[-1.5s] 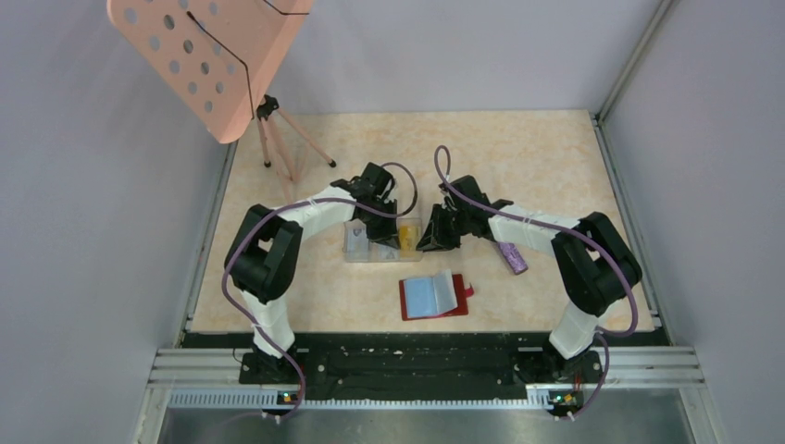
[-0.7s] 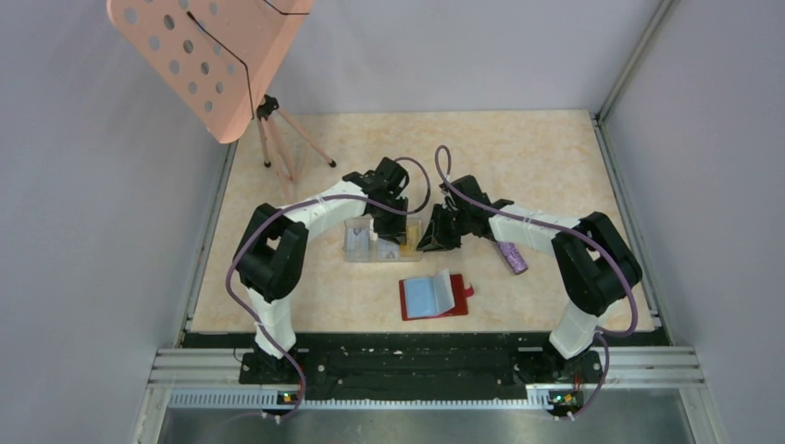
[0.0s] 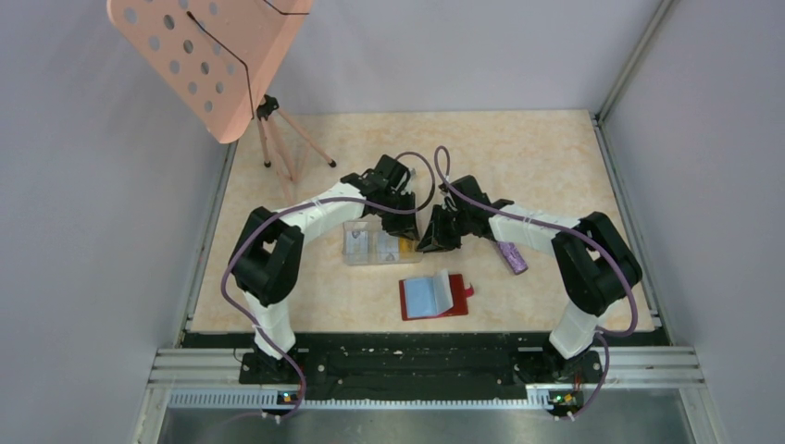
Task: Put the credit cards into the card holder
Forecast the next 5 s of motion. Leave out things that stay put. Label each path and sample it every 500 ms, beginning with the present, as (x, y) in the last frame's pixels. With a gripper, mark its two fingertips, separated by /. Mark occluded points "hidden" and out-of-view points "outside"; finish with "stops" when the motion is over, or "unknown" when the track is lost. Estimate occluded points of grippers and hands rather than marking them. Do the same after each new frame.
gold credit card: (407, 239) (407, 249) (406, 259) (410, 268) (415, 276) (420, 284) (432, 288) (444, 292) (450, 297) stops
robot's left gripper: (414, 238)/(417, 237) (409, 230)/(409, 230) (396, 246)/(396, 246) (406, 272)/(406, 272) (409, 278)/(409, 278) (394, 289)/(403, 285) (385, 308)/(399, 305) (391, 301)/(401, 300) (400, 300)/(404, 300) (393, 299)/(404, 300) (395, 294)/(408, 294)
robot's right gripper: (419, 250)/(421, 250) (414, 244)/(426, 248) (423, 242)/(441, 246) (430, 271)/(435, 274) (418, 277)/(418, 277) (425, 290)/(425, 290) (434, 287)/(434, 287) (445, 291)/(445, 291) (456, 298)/(456, 298) stops

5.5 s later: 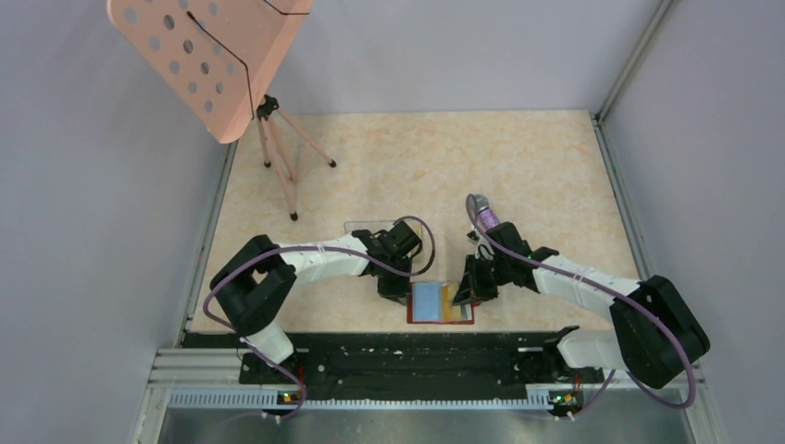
robot's right gripper: (454, 302)/(454, 302) (451, 302)/(451, 302) (449, 303)/(449, 303) (448, 302)/(448, 302) (449, 305)/(449, 305) (451, 299)/(451, 299) (449, 303)/(449, 303) (448, 304)/(448, 304) (445, 304)/(445, 304) (432, 300)/(444, 303) (429, 300)/(450, 303)

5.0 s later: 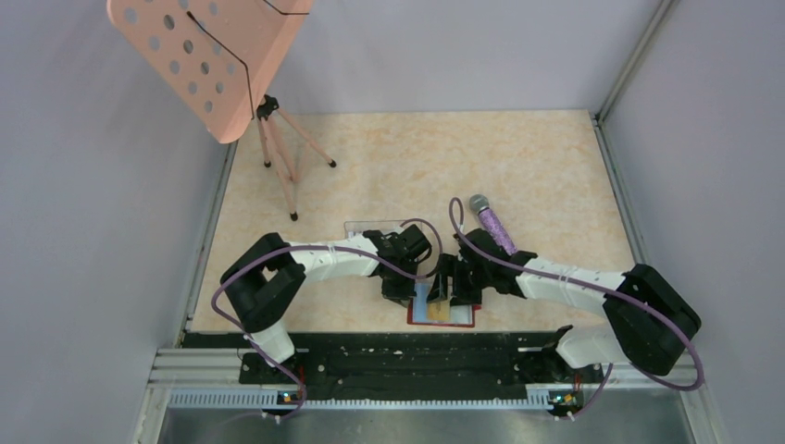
robot's left gripper: (407, 305)/(407, 305) (407, 305)/(407, 305) (398, 296)/(412, 297) (382, 276)/(399, 275) (374, 280)/(392, 279) (374, 284)/(392, 283) (372, 283)/(390, 282) (392, 292)/(408, 291) (403, 307)/(420, 305) stops
robot's right gripper: (429, 300)/(450, 303) (430, 304)/(440, 305) (426, 294)/(446, 297) (431, 234)/(455, 239) (465, 195)/(468, 204) (465, 194)/(461, 202) (445, 225)/(452, 229) (445, 257)/(470, 257) (447, 289)/(447, 289) (443, 295)/(443, 295) (442, 307)/(442, 307)

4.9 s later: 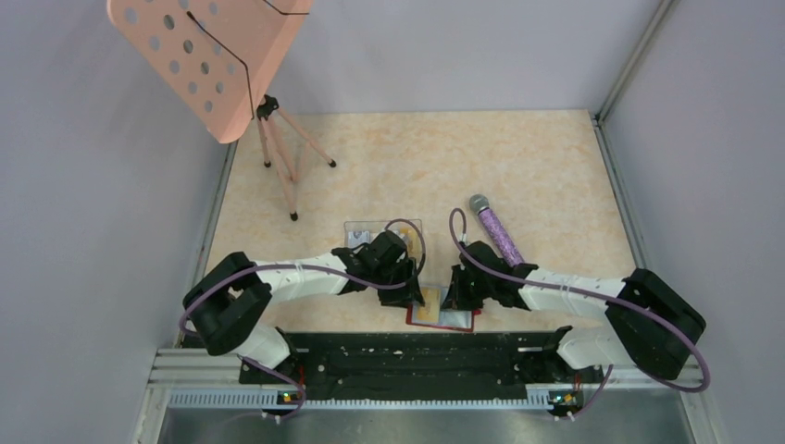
robot's left gripper: (409, 305)/(423, 303) (414, 299)/(426, 298) (409, 300)/(421, 299) (411, 301)/(419, 301) (414, 297)/(427, 299) (412, 300)/(422, 302) (427, 300)/(427, 300) (442, 302)/(453, 303) (447, 305)/(458, 305) (393, 242)/(402, 237) (385, 243)/(395, 240)
robot's right gripper: (442, 307)/(442, 307) (436, 307)/(436, 307) (436, 308)/(436, 308) (435, 308)/(435, 308) (434, 308)/(434, 308) (434, 308)/(434, 308) (441, 309)/(441, 309) (460, 285)/(460, 285) (465, 287)/(465, 287) (443, 263)/(447, 264) (418, 243)/(428, 246)

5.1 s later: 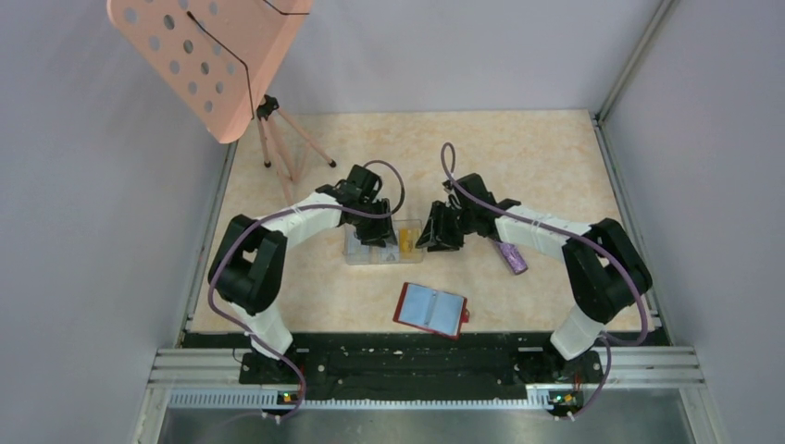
gold credit card: (408, 242) (408, 242) (408, 242) (408, 242) (408, 242) (407, 242) (406, 240) (406, 219) (425, 261) (434, 285) (440, 294)
robot's left gripper: (385, 245)/(396, 243) (396, 249)/(403, 247) (400, 246)/(400, 246) (399, 247)/(402, 247) (399, 246)/(402, 247) (409, 239)/(414, 239) (411, 245)/(411, 245) (404, 230)/(404, 230) (419, 285)/(419, 285) (427, 289)/(427, 289) (415, 292)/(422, 289)
robot's right gripper: (418, 245)/(427, 248) (420, 249)/(422, 250) (420, 249)/(422, 249) (419, 249)/(421, 250) (419, 249)/(421, 250) (419, 249)/(421, 250) (418, 249)/(421, 251) (424, 233)/(443, 238) (441, 275)/(446, 280) (434, 288)/(434, 288) (437, 293)/(437, 293)

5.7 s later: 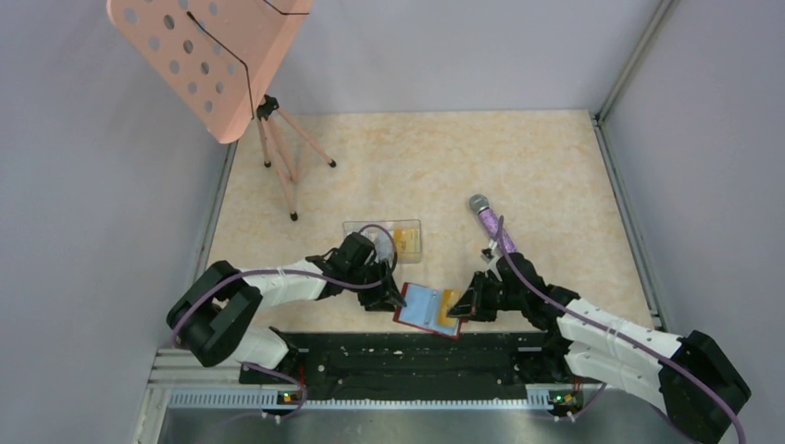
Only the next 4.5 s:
gold credit card: (449, 308) (450, 311) (446, 309) (445, 307) (444, 307) (441, 309) (437, 310) stops
robot's left gripper: (394, 309)/(405, 304) (404, 317)/(409, 315) (388, 302)/(400, 299) (390, 278)/(399, 276) (390, 280)/(402, 277) (397, 309)/(400, 308) (402, 310)/(403, 310) (402, 311)/(402, 311) (399, 314)/(399, 314) (397, 315)/(397, 315)
robot's right gripper: (448, 313)/(448, 313) (451, 317)/(451, 317) (446, 313)/(446, 313) (445, 313)/(445, 313) (444, 311)/(444, 311) (441, 314)/(441, 314) (435, 313)/(435, 313) (434, 313)/(434, 313) (427, 312)/(429, 313) (424, 305)/(440, 308)

